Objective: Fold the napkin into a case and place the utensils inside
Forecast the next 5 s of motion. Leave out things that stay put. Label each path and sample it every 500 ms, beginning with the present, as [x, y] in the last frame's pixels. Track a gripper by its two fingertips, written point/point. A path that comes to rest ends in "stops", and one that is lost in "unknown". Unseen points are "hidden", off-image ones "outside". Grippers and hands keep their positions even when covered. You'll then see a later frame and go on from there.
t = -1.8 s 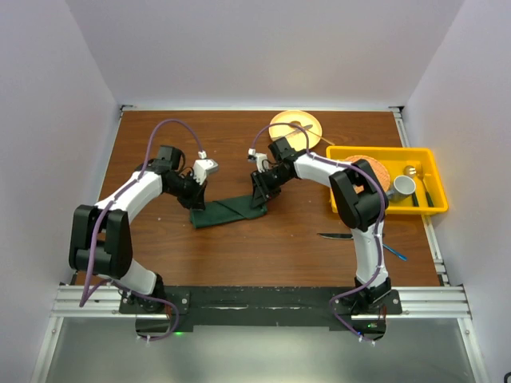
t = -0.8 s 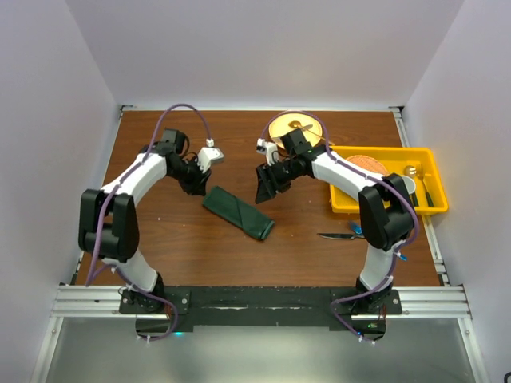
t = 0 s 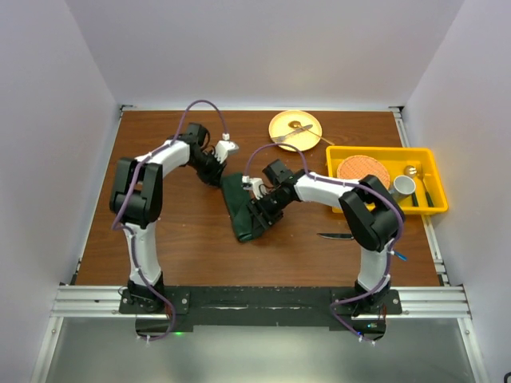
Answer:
blue fork: [378, 241] [378, 241] [378, 241] [378, 241] [378, 241] [378, 241] [378, 241] [377, 242] [377, 230] [340, 194] [288, 175]
robot's left gripper: [219, 185]/[220, 186] [188, 162]/[204, 173] [187, 157]/[204, 165] [182, 151]/[200, 163] [165, 123]/[188, 142] [202, 153]/[216, 175] [206, 158]/[218, 179] [208, 154]/[219, 175] [208, 153]/[219, 174] [206, 142]/[223, 157] [217, 124]/[230, 134]
robot's right gripper: [253, 237]/[261, 231] [249, 217]/[257, 207] [227, 235]/[232, 234] [222, 232]/[231, 229] [289, 186]/[304, 167] [365, 239]/[373, 227] [382, 240]/[388, 233] [379, 249]/[383, 244] [380, 245]/[380, 245] [361, 200]/[361, 200] [284, 186]/[284, 186]

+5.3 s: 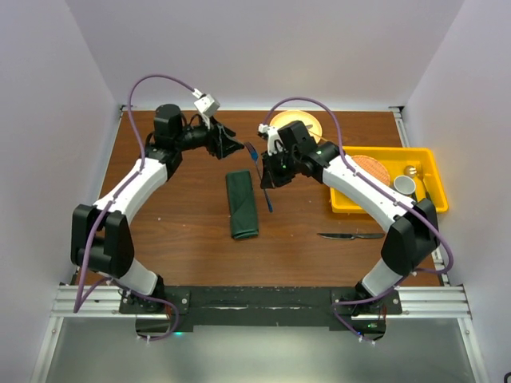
blue fork: [260, 177] [251, 180] [248, 175] [246, 175] [245, 180] [243, 177] [234, 173] [232, 182] [233, 191] [234, 202] [235, 208]
robot's left gripper: [235, 134]/[244, 144] [244, 141]/[247, 147] [229, 136]/[231, 141] [233, 137]/[234, 141] [236, 141]/[236, 142] [232, 140]/[232, 140] [228, 141]/[228, 141] [228, 152]/[228, 152] [228, 163]/[228, 163] [232, 171]/[232, 171] [233, 177]/[233, 177]
robot's right gripper: [262, 186]/[263, 186] [252, 188]/[252, 187] [250, 182]/[250, 182] [247, 185]/[247, 185] [245, 187]/[245, 187] [253, 179]/[262, 179] [257, 185]/[265, 185] stops

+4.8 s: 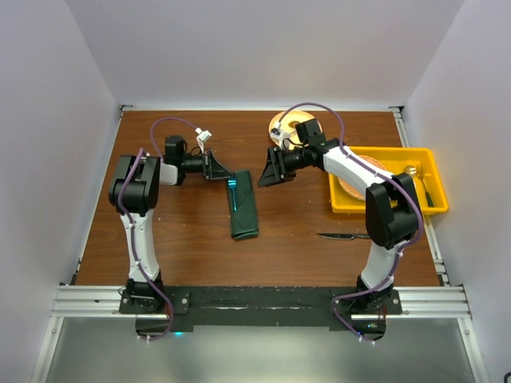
black knife: [351, 235] [351, 235] [351, 235] [351, 235] [352, 236] [352, 236] [340, 219] [305, 168] [278, 164] [251, 160] [236, 162]
robot's left gripper: [233, 174]/[233, 174] [233, 179]/[233, 179] [228, 167]/[233, 172] [215, 131]/[224, 143] [214, 139]/[223, 151] [214, 139]/[223, 150] [214, 137]/[224, 148] [208, 132]/[223, 143] [192, 131]/[211, 140] [185, 139]/[204, 146] [181, 144]/[201, 150]
robot's right gripper: [258, 185]/[265, 185] [258, 186]/[266, 186] [268, 182]/[278, 179] [336, 216]/[340, 201] [358, 237]/[358, 227] [357, 241]/[356, 233] [351, 234]/[351, 233] [309, 176]/[309, 176] [266, 166]/[266, 166] [247, 158]/[247, 158] [236, 165]/[236, 165]

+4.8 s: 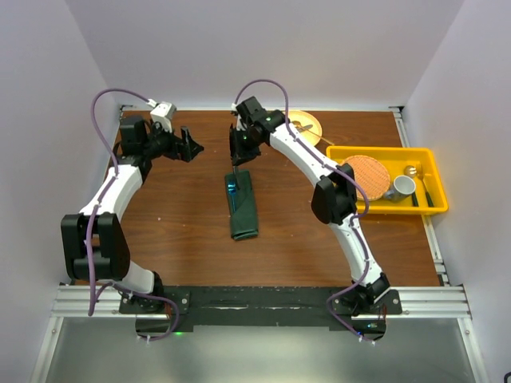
black knife: [234, 158] [239, 169] [243, 177] [247, 183] [250, 187] [251, 189] [252, 191] [252, 192] stops
robot's left gripper: [182, 141]/[202, 147] [180, 144]/[200, 151] [179, 150]/[199, 156] [179, 152]/[199, 158] stops
robot's right gripper: [236, 163]/[237, 163] [240, 172]/[241, 172] [244, 183]/[245, 183] [248, 187]/[249, 187] [251, 196]/[252, 196] [250, 195]/[256, 195] [249, 161]/[257, 161] [249, 164]/[258, 166] [244, 165]/[251, 167] [246, 162]/[252, 164] [249, 159]/[255, 161]

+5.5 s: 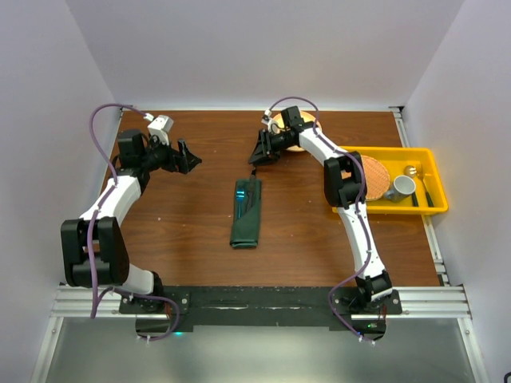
dark green napkin: [246, 213] [246, 213] [246, 213] [246, 213] [246, 213] [246, 213] [246, 213] [246, 213] [247, 214] [252, 222] [252, 222]
black knife: [249, 197] [248, 198] [248, 198] [248, 198] [248, 198] [248, 199] [248, 201] [249, 204] [250, 205] [254, 210] [254, 210]
robot's left gripper: [181, 154]/[200, 160] [181, 154]/[200, 159] [181, 154]/[200, 159] [181, 154]/[200, 160] [182, 155]/[201, 160] [183, 154]/[201, 159] [183, 154]/[201, 160] [183, 155]/[202, 160] [183, 155]/[202, 160] [185, 155]/[202, 160] [227, 166]/[233, 169]
robot's right gripper: [249, 163]/[253, 165] [247, 163]/[254, 167] [253, 159]/[259, 163] [255, 164]/[260, 167] [255, 167]/[259, 170] [251, 171]/[253, 172] [251, 172]/[251, 172] [252, 175]/[252, 175] [251, 176]/[251, 176] [253, 183]/[253, 183] [253, 183]/[253, 183]

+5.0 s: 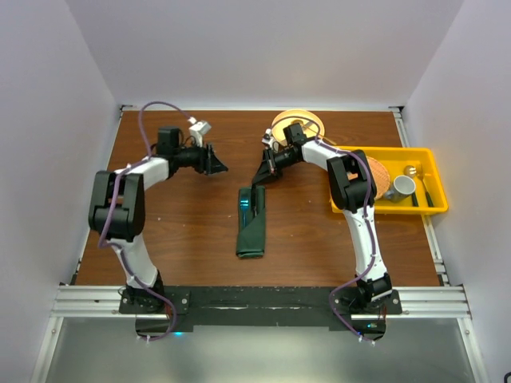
black knife: [254, 210] [255, 211] [255, 212] [255, 213] [256, 213] [258, 215] [258, 219] stops
robot's left gripper: [222, 165]/[228, 168] [241, 173]/[244, 176] [245, 182]/[248, 185] [248, 185]/[250, 188] [249, 188]/[250, 188] [250, 188]/[250, 188] [249, 188]/[249, 188] [249, 188]/[249, 188] [249, 188]/[249, 188] [249, 188]/[249, 188] [239, 162]/[250, 173]
robot's right gripper: [253, 183]/[253, 183] [253, 185]/[253, 185] [253, 185]/[253, 185] [253, 186]/[253, 186] [253, 186]/[253, 186] [255, 187]/[255, 187] [257, 194]/[257, 194] [258, 196]/[258, 196] [257, 195]/[260, 196] [255, 183]/[260, 186] [270, 159]/[283, 158]

